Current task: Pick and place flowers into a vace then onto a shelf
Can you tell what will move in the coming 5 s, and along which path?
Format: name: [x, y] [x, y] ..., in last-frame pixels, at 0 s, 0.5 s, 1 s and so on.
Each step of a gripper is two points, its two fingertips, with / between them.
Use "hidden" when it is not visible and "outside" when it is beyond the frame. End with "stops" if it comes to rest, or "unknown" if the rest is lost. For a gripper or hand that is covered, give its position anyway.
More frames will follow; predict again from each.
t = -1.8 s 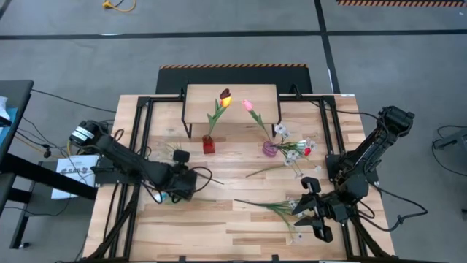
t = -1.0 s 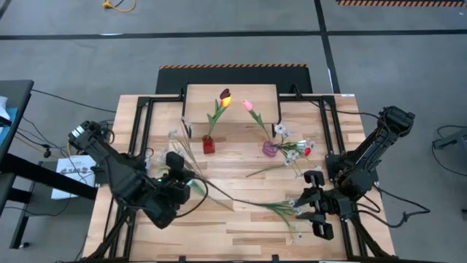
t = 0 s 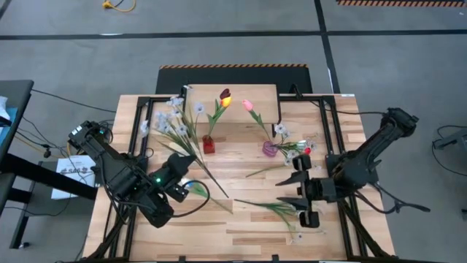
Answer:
pale blue flower bunch: [177, 134] [182, 129] [188, 131] [196, 134] [196, 135] [197, 135] [198, 137] [198, 142] [198, 145] [210, 123] [273, 66]
robot's left gripper: [196, 156]/[195, 156] [197, 154]/[197, 154] [204, 155]/[204, 155] [208, 162]/[208, 162] [208, 163]/[208, 163] [209, 162]/[209, 162] [209, 162]/[209, 162] [210, 163]/[209, 163] [208, 164]/[205, 167] [194, 183]/[194, 189] [187, 169]/[191, 182]
robot's right gripper: [277, 197]/[275, 185] [259, 161]/[260, 148] [231, 159]/[232, 146] [226, 177]/[224, 165] [221, 175]/[218, 163] [213, 179]/[211, 167] [212, 174]/[211, 169] [212, 171]/[212, 170] [212, 170]/[212, 170] [212, 150]/[212, 150] [261, 96]/[261, 96]

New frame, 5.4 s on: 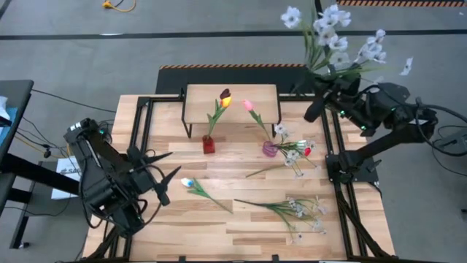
pale blue flower bunch: [339, 50] [324, 57] [310, 65] [299, 77] [287, 88] [292, 93] [293, 96] [289, 100] [286, 104] [283, 106] [281, 108]
robot's left gripper: [173, 153]/[181, 165] [173, 160]/[180, 172] [174, 162]/[181, 174] [175, 167]/[181, 179] [175, 167]/[181, 179] [175, 165]/[182, 178] stops
robot's right gripper: [305, 73]/[305, 73] [314, 76]/[314, 76] [293, 91]/[293, 91] [287, 105]/[287, 105] [281, 110]/[281, 110] [286, 115]/[286, 115] [284, 119]/[284, 119] [279, 124]/[279, 124] [278, 125]/[278, 125] stops

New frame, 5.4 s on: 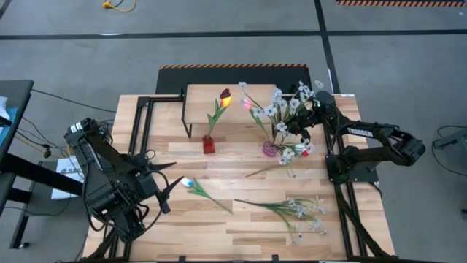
robot's right gripper: [277, 130]/[276, 127] [277, 131]/[275, 127] [277, 133]/[276, 129] [277, 131]/[275, 127] [275, 128]/[275, 126] [276, 130]/[276, 130] [275, 129]/[275, 128] [277, 129]/[276, 124] [283, 129]/[282, 124] [286, 124]/[286, 120] [291, 117]/[292, 115]

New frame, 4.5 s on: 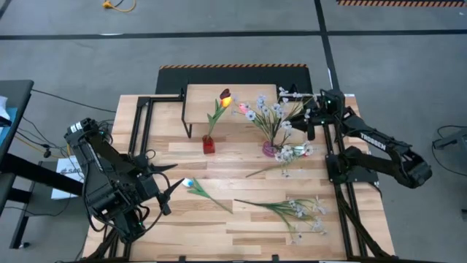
robot's left gripper: [178, 165]/[184, 178] [178, 165]/[184, 178] [173, 159]/[179, 172] [158, 138]/[163, 151] [158, 160]/[160, 174] [168, 197]/[166, 211] [167, 165]/[164, 180] [170, 148]/[171, 161] [173, 149]/[175, 161] [173, 147]/[175, 159] [175, 152]/[176, 164]
robot's right gripper: [286, 124]/[286, 120] [291, 117]/[292, 115] [304, 105]/[306, 104] [328, 91]/[331, 90] [340, 119]/[341, 112] [351, 125]/[351, 117] [346, 119]/[345, 111] [350, 95]/[350, 87] [340, 66]/[339, 58] [324, 106]/[317, 98] [317, 153]/[310, 146]

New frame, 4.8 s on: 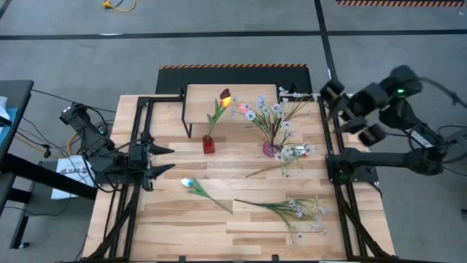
white flower bunch: [291, 213] [291, 213] [291, 213] [291, 213] [291, 213] [291, 213] [291, 213] [290, 214] [290, 221] [294, 225] [293, 229]
robot's left gripper: [175, 151]/[176, 164] [175, 152]/[176, 164] [175, 152]/[176, 165] [175, 152]/[176, 164] [175, 154]/[176, 166] [175, 154]/[176, 166] [176, 156]/[176, 168] [176, 156]/[176, 168] [176, 157]/[176, 170] [184, 167]/[183, 180] [200, 173]/[200, 185]
robot's right gripper: [330, 131]/[323, 123] [298, 194]/[291, 188] [285, 207]/[281, 200] [295, 227]/[291, 220] [302, 215]/[302, 208] [302, 226]/[304, 220] [307, 223]/[309, 218] [306, 225]/[306, 225] [301, 228]/[301, 227] [301, 223]/[301, 223] [298, 219]/[298, 219]

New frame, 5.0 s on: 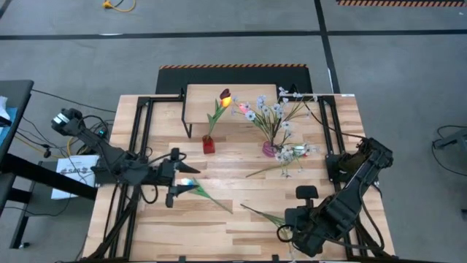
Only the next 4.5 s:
white flower bunch: [293, 229] [291, 226] [287, 224] [287, 224] [287, 223] [286, 221] [286, 221] [286, 221] [285, 224] [287, 230]
robot's left gripper: [200, 173]/[200, 185] [219, 183]/[214, 195] [237, 199]/[231, 209] [252, 201]/[246, 211] [259, 206]/[254, 216] [265, 208]/[260, 218] [263, 210]/[260, 216] [263, 210]/[262, 210] [261, 212]/[261, 212] [259, 215]/[259, 215]
robot's right gripper: [298, 219]/[298, 219] [295, 217]/[295, 217] [290, 213]/[290, 213] [290, 213]/[290, 213] [290, 213]/[290, 213] [289, 211]/[289, 211] [287, 211]/[287, 211] [287, 211]/[287, 211] [294, 220]/[293, 213] [307, 202]/[307, 198]

